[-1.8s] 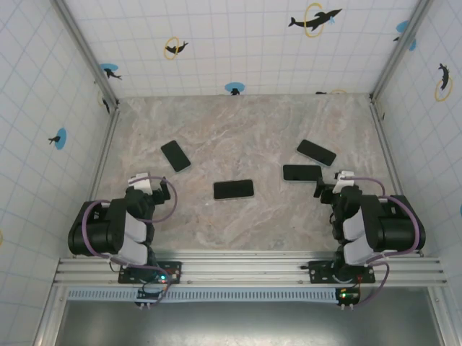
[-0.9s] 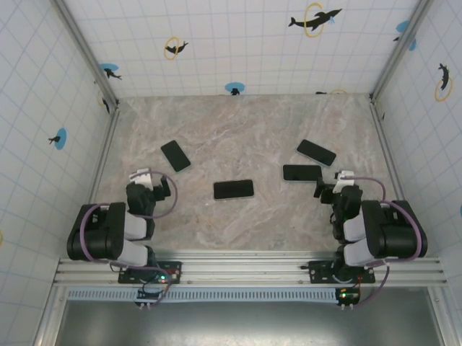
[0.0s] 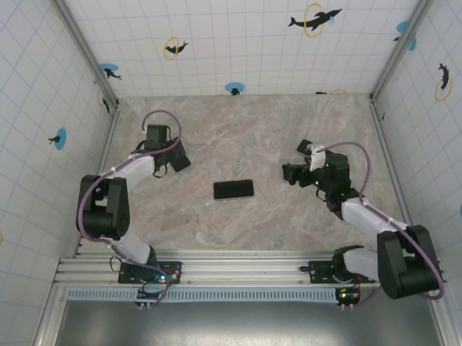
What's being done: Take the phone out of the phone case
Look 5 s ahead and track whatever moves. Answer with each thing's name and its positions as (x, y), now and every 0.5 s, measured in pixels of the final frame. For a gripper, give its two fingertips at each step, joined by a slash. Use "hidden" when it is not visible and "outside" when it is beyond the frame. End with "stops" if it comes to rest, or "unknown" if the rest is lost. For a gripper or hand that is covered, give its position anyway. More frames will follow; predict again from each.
black phone: (175, 156) (175, 156) (175, 156) (175, 156) (175, 156) (180, 151) (203, 150) (221, 153) (225, 152) (235, 143) (238, 134)
light blue phone case: (175, 156) (175, 156) (175, 156) (175, 156) (175, 156) (180, 152) (203, 151) (221, 154) (225, 153) (235, 144) (238, 135)
robot's left gripper: (157, 154)/(179, 146) (161, 156)/(183, 147) (164, 163)/(184, 152) (165, 163)/(184, 152) (169, 161)/(183, 152) (170, 158)/(185, 148) (199, 150)/(216, 142) (215, 155)/(232, 147) (218, 153)/(235, 145) (211, 149)/(232, 137) (218, 130)/(231, 119)
robot's right gripper: (283, 165)/(304, 159) (274, 174)/(293, 167) (274, 175)/(293, 168) (273, 177)/(292, 171) (273, 176)/(292, 171) (266, 167)/(281, 166) (245, 161)/(258, 163) (234, 159)/(241, 162) (231, 156)/(232, 157) (238, 150)/(239, 151) (243, 142)/(243, 144)

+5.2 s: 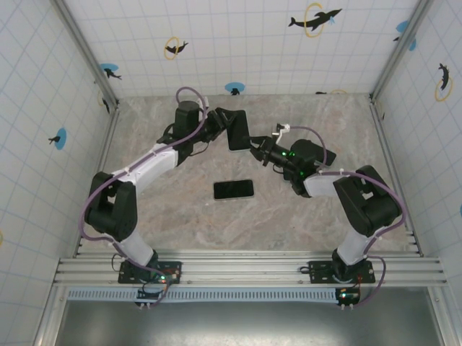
black phone: (238, 130) (239, 130) (240, 129) (241, 123) (246, 119) (249, 116) (251, 115) (251, 114) (254, 115) (246, 112) (248, 115)
light blue phone case: (238, 131) (239, 131) (240, 130) (241, 123) (246, 119) (249, 117) (251, 116) (251, 115) (254, 115) (246, 113) (248, 116)
robot's left gripper: (226, 124)/(236, 114) (232, 117)/(237, 112) (235, 112)/(236, 110) (230, 107)/(231, 105) (234, 104)/(234, 102) (236, 103)/(237, 101) (237, 103)/(238, 101) (237, 103)/(237, 101) (238, 106)/(239, 104) (233, 103)/(234, 101) (240, 96)/(240, 95)
robot's right gripper: (243, 138)/(243, 139) (244, 137)/(244, 138) (246, 135)/(245, 138) (250, 136)/(248, 141) (248, 140)/(247, 142) (246, 135)/(246, 136) (247, 135)/(248, 135) (247, 135)/(248, 135) (253, 136)/(255, 136) (262, 140)/(267, 140) (262, 148)/(266, 142)

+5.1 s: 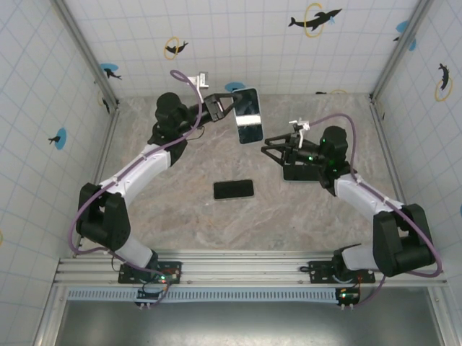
black phone: (248, 116) (248, 120) (248, 125) (248, 128) (249, 127) (249, 126) (250, 124) (249, 121) (250, 117) (253, 113) (255, 109)
light blue phone case: (248, 116) (248, 120) (248, 125) (248, 128) (249, 127) (249, 126) (250, 124) (249, 121) (251, 118) (254, 116) (256, 113)
robot's left gripper: (241, 97)/(241, 96) (245, 108)/(245, 109) (245, 109)/(246, 109) (246, 108)/(246, 109) (245, 104)/(245, 105) (246, 101)/(246, 102) (247, 98)/(247, 98) (242, 99)/(242, 97) (238, 103)/(238, 101) (237, 110)/(238, 100) (242, 123)/(244, 112)
robot's right gripper: (262, 148)/(265, 141) (256, 153)/(256, 147) (253, 156)/(253, 151) (252, 155)/(251, 153) (252, 152)/(252, 149) (253, 146)/(254, 141) (254, 141)/(256, 133) (255, 132)/(256, 133) (257, 130)/(256, 131) (260, 127)/(260, 127) (263, 117)/(263, 118)

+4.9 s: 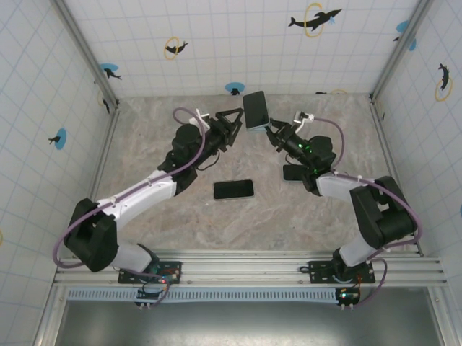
black phone: (256, 110) (255, 106) (254, 103) (254, 101) (254, 100) (252, 101) (223, 107) (190, 133) (175, 153) (172, 157) (170, 157)
light blue phone case: (256, 113) (256, 110) (255, 108) (255, 106) (255, 105) (259, 106) (258, 114) (239, 129) (225, 140) (219, 142) (214, 142)
robot's left gripper: (241, 122)/(242, 111) (255, 128)/(255, 118) (257, 122)/(257, 114) (256, 120)/(255, 114) (256, 114)/(256, 112) (256, 118)/(256, 117) (227, 117)/(227, 115) (187, 146)/(187, 145) (173, 163)/(173, 162) (173, 165)/(173, 164) (170, 169)/(170, 163)
robot's right gripper: (263, 118)/(263, 119) (262, 111)/(262, 112) (261, 112)/(261, 112) (259, 112)/(259, 112) (261, 111)/(261, 111) (262, 118)/(262, 119) (264, 120)/(265, 121) (243, 139)/(243, 140) (228, 147)/(229, 148) (223, 149)/(224, 150) (219, 149)/(220, 150)

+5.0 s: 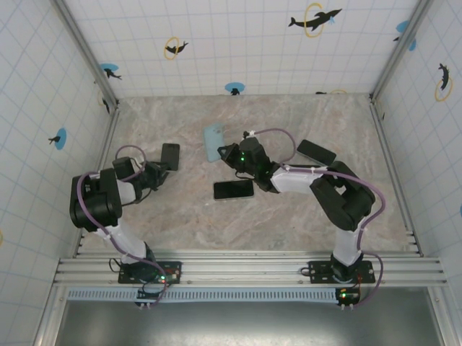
light blue phone case: (214, 142) (213, 147) (211, 151) (206, 155) (194, 156) (188, 159) stops
robot's left gripper: (170, 169)/(170, 163) (167, 172)/(169, 162) (161, 174)/(166, 162) (155, 179)/(164, 165) (151, 181)/(162, 165) (151, 183)/(161, 166) (151, 183)/(161, 167) (152, 183)/(162, 167) (158, 182)/(168, 166) (167, 181)/(177, 165) (170, 181)/(180, 166)
robot's right gripper: (219, 149)/(220, 150) (219, 152)/(220, 153) (217, 157)/(218, 158) (209, 162)/(210, 163) (197, 161)/(198, 162) (191, 165)/(193, 166) (188, 164)/(194, 167) (186, 158)/(202, 163) (220, 170)/(237, 163) (244, 191)/(251, 169) (237, 198)/(237, 175)

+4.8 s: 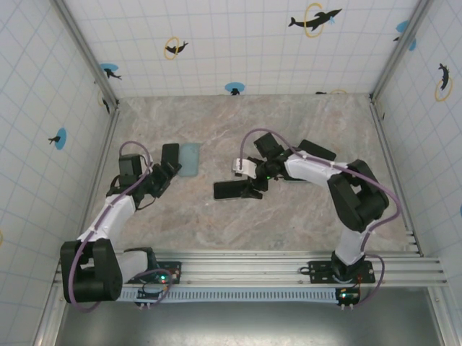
black phone in pale case: (233, 190) (233, 190) (233, 190) (233, 190) (233, 185) (233, 180) (232, 175) (235, 172) (235, 151) (248, 136) (265, 131)
robot's left gripper: (169, 181)/(180, 166) (170, 181)/(181, 166) (171, 180)/(181, 165) (171, 179)/(182, 165) (175, 175)/(185, 161) (194, 174)/(203, 166) (214, 169)/(219, 165) (222, 165)/(223, 164) (221, 148)/(222, 147) (234, 135)/(235, 134) (251, 134)/(251, 133)
robot's right gripper: (242, 196)/(243, 173) (234, 202)/(232, 180) (233, 201)/(232, 179) (232, 198)/(231, 181) (236, 198)/(235, 180) (232, 189)/(233, 169) (230, 185)/(231, 165) (231, 182)/(233, 162) (236, 175)/(245, 150) (254, 147)/(264, 150) (264, 137)/(263, 142)

